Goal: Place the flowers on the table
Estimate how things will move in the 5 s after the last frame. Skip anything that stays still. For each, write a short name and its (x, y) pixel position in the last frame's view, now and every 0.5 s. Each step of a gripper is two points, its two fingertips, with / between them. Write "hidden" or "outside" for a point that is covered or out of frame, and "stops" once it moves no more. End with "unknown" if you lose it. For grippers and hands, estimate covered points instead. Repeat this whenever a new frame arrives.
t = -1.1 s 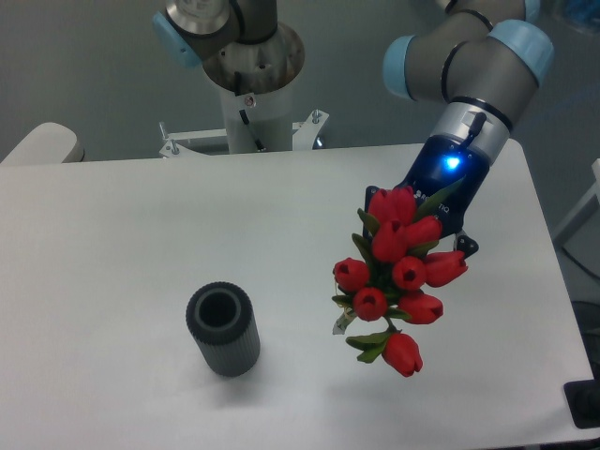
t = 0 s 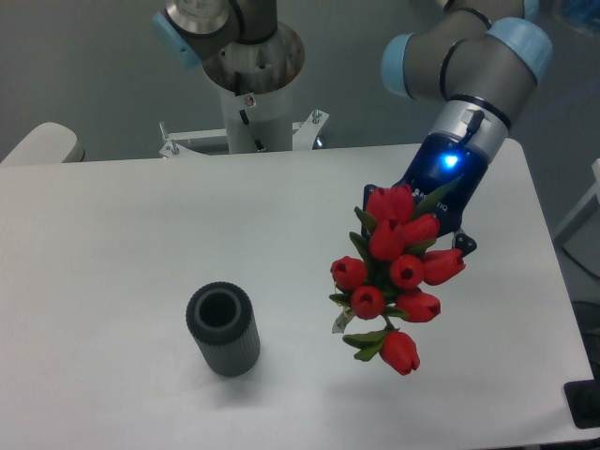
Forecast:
red tulip bouquet: (394, 276) (385, 278) (389, 283) (388, 280) (386, 273) (382, 260) (367, 248) (356, 253) (348, 257) stops
gripper: (391, 297)/(363, 281) (386, 300)/(359, 284) (401, 299)/(375, 287) (429, 288)/(404, 278) (416, 272)/(396, 262) (416, 255)/(401, 244) (394, 242)/(382, 230) (378, 249)/(367, 236) (373, 256)/(360, 239) (383, 263)/(359, 232) (421, 281)/(388, 247)

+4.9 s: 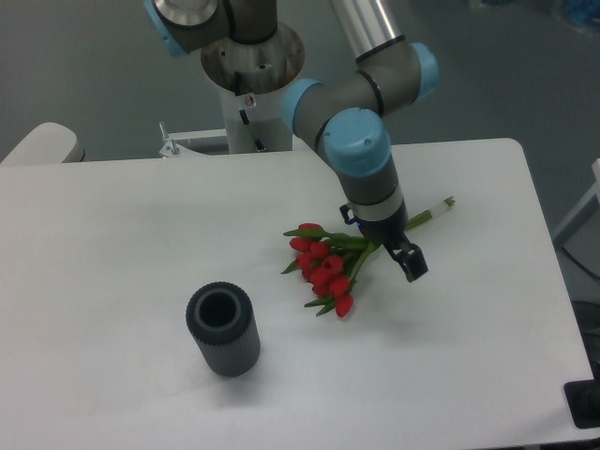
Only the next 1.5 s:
gripper: (412, 272)/(381, 239) (442, 309)/(398, 280) (500, 337)/(447, 307) (564, 317)/(513, 281)

